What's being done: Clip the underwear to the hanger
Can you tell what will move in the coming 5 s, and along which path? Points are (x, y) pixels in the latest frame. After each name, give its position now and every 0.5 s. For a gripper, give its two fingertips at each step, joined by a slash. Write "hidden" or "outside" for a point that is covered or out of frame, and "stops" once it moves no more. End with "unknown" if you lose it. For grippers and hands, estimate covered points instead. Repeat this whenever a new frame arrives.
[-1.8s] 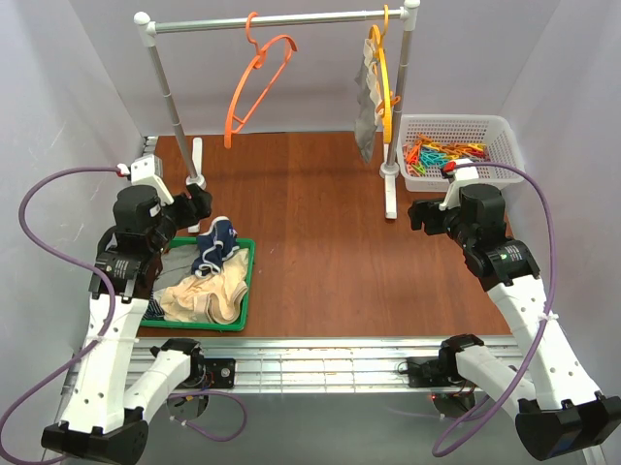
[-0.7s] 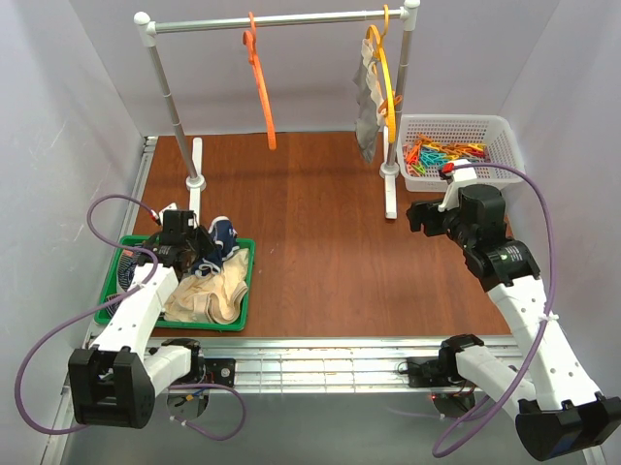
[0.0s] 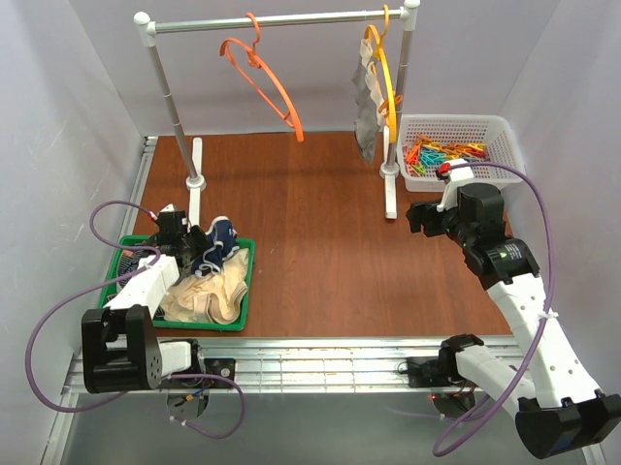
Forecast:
navy underwear with white trim: (214, 246) (212, 242) (229, 231) (306, 228) (373, 255) (358, 282) (349, 298) (353, 297) (352, 290) (339, 281) (335, 277)
left gripper: (209, 245)/(201, 232) (206, 229)/(200, 218) (234, 209)/(229, 201) (312, 203)/(309, 197) (353, 221)/(352, 214) (327, 237)/(327, 222) (313, 259)/(314, 239) (321, 267)/(324, 255) (338, 246)/(339, 239) (332, 230)/(335, 225) (327, 237)/(329, 228)
right gripper: (412, 232)/(408, 210) (411, 231)/(406, 210) (406, 231)/(401, 212) (404, 232)/(399, 214) (403, 241)/(400, 221) (396, 262)/(391, 242) (379, 281)/(374, 263) (359, 291)/(353, 278) (356, 284)/(351, 272) (345, 278)/(341, 266) (343, 270)/(339, 257)

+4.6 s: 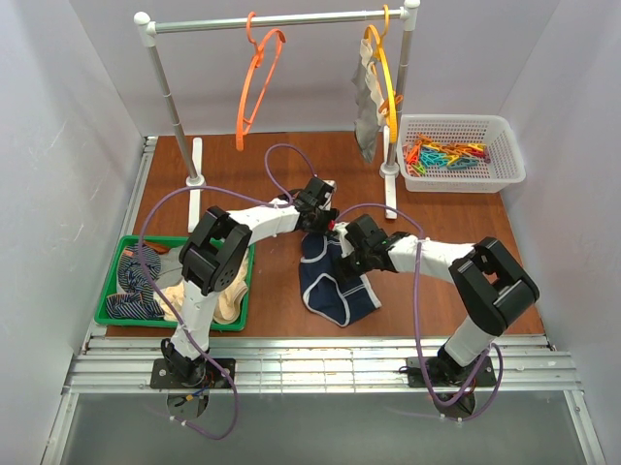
left gripper: (330, 228)/(333, 222) (326, 239)/(328, 230) (322, 250)/(324, 238) (317, 258)/(319, 242) (312, 248)/(313, 232) (306, 238)/(306, 223) (300, 228)/(300, 213) (295, 218)/(294, 203) (289, 208)/(287, 193) (283, 199)/(281, 184) (278, 189)/(275, 174)
right gripper: (343, 277)/(339, 264) (343, 268)/(339, 255) (343, 260)/(340, 245) (344, 253)/(341, 238) (344, 253)/(341, 238) (344, 254)/(341, 239) (345, 254)/(342, 240) stops

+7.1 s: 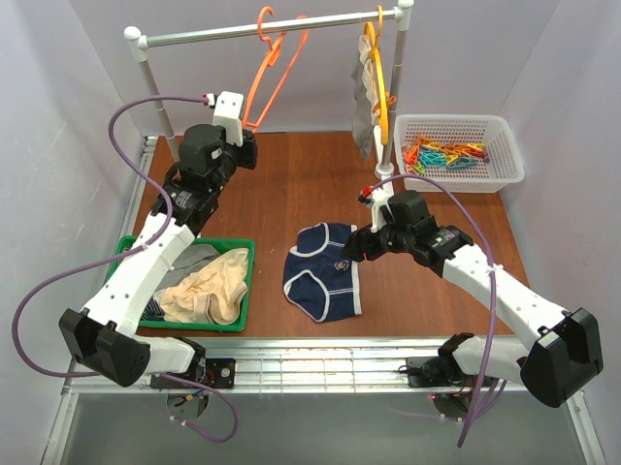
orange plastic hanger: (272, 70) (289, 118) (307, 167) (313, 183) (314, 188) (323, 198) (355, 233) (364, 258) (362, 269) stops
left gripper: (254, 147)/(248, 133) (267, 189)/(260, 177) (281, 231)/(271, 222) (290, 238)/(278, 233) (300, 236)/(286, 238) (307, 236)/(296, 235) (311, 236)/(307, 220) (332, 242)/(326, 226) (340, 250)/(334, 237) (341, 257)/(336, 245) (341, 264)/(337, 253)
right gripper: (347, 258)/(344, 248) (331, 228)/(329, 218) (315, 199)/(314, 188) (310, 192)/(309, 182) (308, 193)/(308, 183) (323, 207)/(323, 197) (356, 238)/(356, 230) (367, 268)/(367, 262) (363, 282)/(364, 277) (365, 286)/(366, 280) (370, 288)/(371, 282)

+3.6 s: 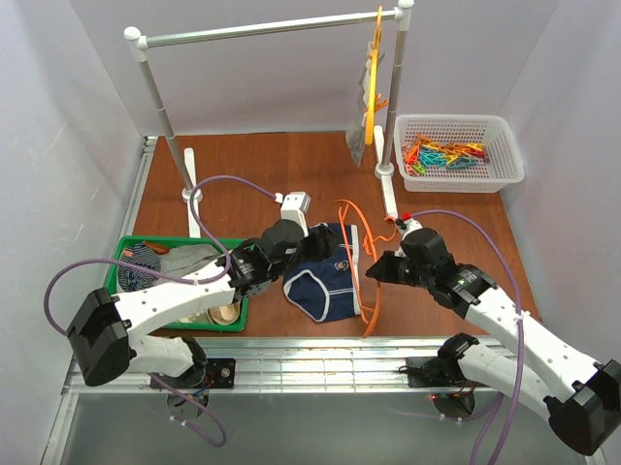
left gripper: (340, 244)/(332, 230) (341, 253)/(335, 239) (341, 259)/(336, 247) (342, 265)/(338, 255) (344, 264)/(341, 254) (344, 263)/(341, 252) (343, 262)/(340, 252) (340, 263)/(337, 252) (335, 265)/(332, 253) (331, 264)/(328, 251) (330, 259)/(326, 246)
right gripper: (368, 276)/(368, 271) (362, 284)/(363, 279) (366, 286)/(368, 281) (371, 289)/(373, 283) (375, 294)/(376, 282) (377, 292)/(379, 276) (376, 287)/(377, 273) (377, 284)/(378, 271) (377, 283)/(378, 269) (379, 278)/(380, 264) (381, 270)/(382, 256)

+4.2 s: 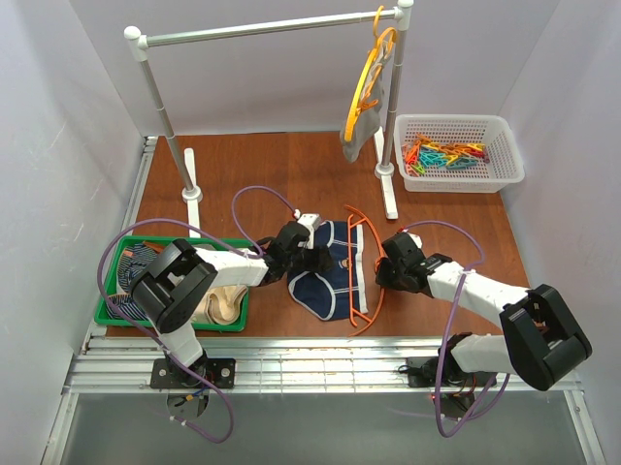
left gripper: (332, 266)/(329, 254) (331, 262)/(327, 249) (329, 257)/(325, 244) (328, 252)/(324, 239) (327, 248)/(322, 233) (325, 243)/(320, 228) (324, 239)/(318, 223) (323, 234)/(317, 218) (321, 229)/(315, 213) (320, 225)/(313, 208) (318, 220)/(312, 203)
right gripper: (377, 282)/(378, 268) (380, 275)/(381, 261) (382, 267)/(383, 254) (385, 260)/(385, 246) (387, 253)/(387, 239) (389, 246)/(390, 231) (392, 238)/(392, 224) (394, 231)/(394, 216) (396, 224)/(397, 209) (399, 217)/(399, 202) (401, 210)/(401, 194)

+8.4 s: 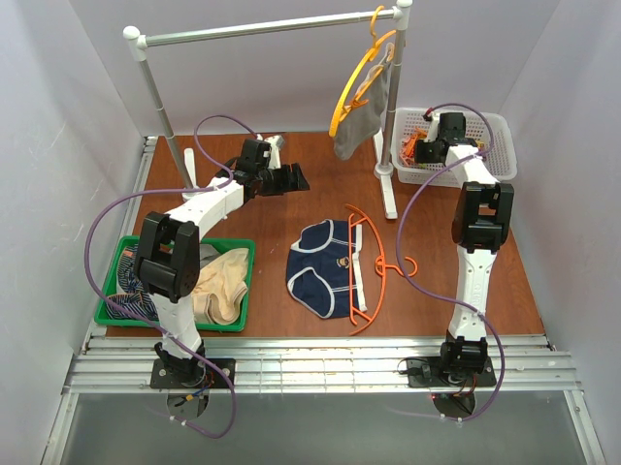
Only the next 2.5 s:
right gripper: (417, 161)/(416, 144) (416, 162)/(416, 146) (416, 163)/(417, 147) (421, 160)/(421, 145) (429, 154)/(429, 140) (429, 161)/(429, 145)

